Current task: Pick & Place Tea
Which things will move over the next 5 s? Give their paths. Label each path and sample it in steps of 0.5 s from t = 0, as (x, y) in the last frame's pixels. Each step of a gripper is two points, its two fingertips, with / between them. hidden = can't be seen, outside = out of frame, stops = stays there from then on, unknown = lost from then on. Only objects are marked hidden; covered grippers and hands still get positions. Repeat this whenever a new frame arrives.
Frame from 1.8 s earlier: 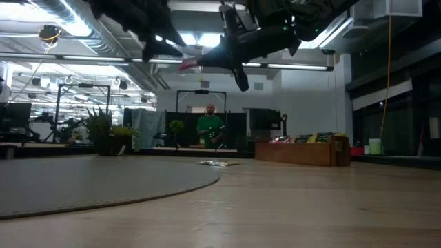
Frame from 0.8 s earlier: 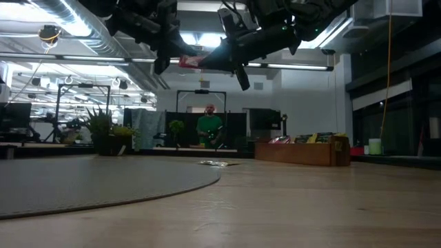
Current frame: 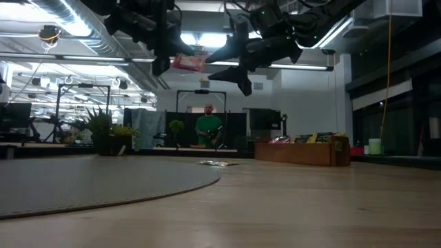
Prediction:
red tea packet: (188, 62) (188, 63) (190, 60) (200, 61) (239, 85) (272, 115) (276, 131) (277, 137) (278, 139) (278, 140) (277, 134)
robot's left gripper: (193, 55)/(193, 54) (192, 59)/(192, 59) (193, 54)/(193, 54) (196, 52)/(196, 50) (196, 58)/(198, 48) (197, 60)/(199, 49) stops
robot's right gripper: (206, 62)/(209, 77) (205, 50)/(206, 66) (202, 47)/(203, 57) (203, 51)/(203, 51) (241, 74)/(241, 74) (280, 107)/(280, 107) (282, 125)/(282, 125) (278, 131)/(280, 132) (281, 130)/(287, 132) (277, 130)/(282, 133) (280, 126)/(280, 127)

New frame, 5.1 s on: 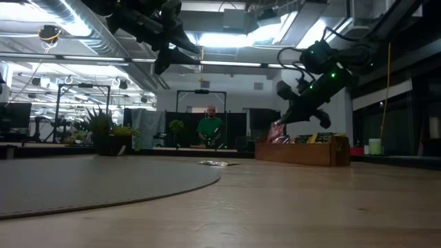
red tea packet: (276, 133) (277, 133) (272, 139) (271, 139) (272, 138) (272, 139) (276, 143) stops
robot's left gripper: (196, 63)/(199, 53) (196, 63)/(199, 53) (196, 63)/(199, 53) (196, 63)/(199, 53) (196, 63)/(199, 53) (196, 63)/(199, 53) (196, 63)/(199, 53) (191, 76)/(194, 68) (193, 114)/(199, 105) (186, 147)/(194, 140) (191, 153)/(199, 147)
robot's right gripper: (282, 124)/(282, 124) (282, 124)/(282, 124) (278, 132)/(279, 132) (273, 134)/(274, 134) (278, 133)/(279, 134) (274, 133)/(281, 137) (275, 111)/(285, 119) (265, 72)/(269, 87) (248, 80)/(250, 88) (240, 122)/(240, 122) (230, 163)/(231, 163)

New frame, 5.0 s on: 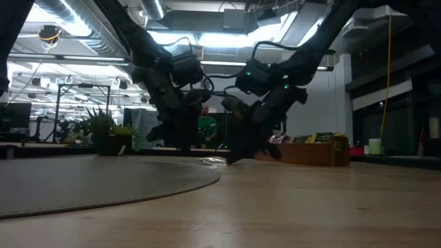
yellow and red tea packet: (216, 161) (210, 161) (209, 161) (206, 159) (201, 155) (196, 119) (194, 79) (211, 66) (217, 64) (217, 65) (215, 72)
robot's left gripper: (191, 153)/(199, 147) (191, 153)/(200, 146) (188, 164)/(197, 158) (194, 164)/(200, 159) (194, 160)/(194, 160) (182, 126)/(182, 126) (181, 74)/(181, 74) (198, 59)/(198, 59) (203, 64)/(203, 64) (200, 65)/(199, 67) (189, 76)/(193, 71)
robot's right gripper: (230, 163)/(231, 163) (228, 172)/(228, 172) (226, 170)/(226, 170) (222, 166)/(222, 166) (216, 149)/(217, 151) (213, 75)/(214, 84) (217, 62)/(217, 74) (219, 64)/(220, 76) (220, 64)/(220, 66) (222, 64)/(222, 64) (216, 73)/(216, 74)

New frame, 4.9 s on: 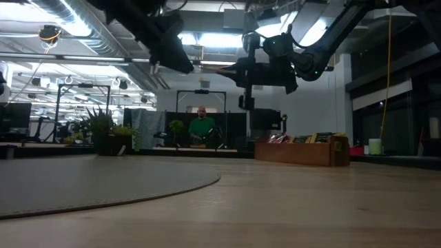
yellow and red tea packet: (216, 70) (211, 77) (205, 64) (204, 66) (202, 66) (201, 66) (202, 66) (205, 68) (248, 92) (279, 119) (292, 132)
robot's left gripper: (190, 72)/(193, 70) (185, 77)/(191, 69) (200, 72)/(205, 62) (203, 65)/(205, 61) (203, 65)/(203, 65) (200, 66)/(200, 65) (199, 66)/(200, 65) (198, 69)/(200, 63) stops
robot's right gripper: (218, 70)/(218, 71) (213, 76)/(213, 76) (207, 59)/(207, 60) (207, 67)/(207, 68) (208, 64)/(208, 69) (212, 60)/(211, 69) (212, 64)/(211, 65) (215, 65)/(215, 65) (248, 83)/(248, 83) (295, 105)/(295, 105) (296, 128)/(297, 128)

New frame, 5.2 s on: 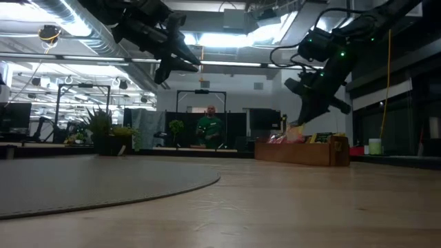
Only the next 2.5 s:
yellow and red tea packet: (295, 135) (296, 138) (297, 141) stops
robot's right gripper: (299, 125)/(299, 125) (303, 126)/(303, 126) (300, 125)/(303, 126) (297, 124)/(306, 126) (289, 123)/(296, 127) (291, 68)/(291, 78)

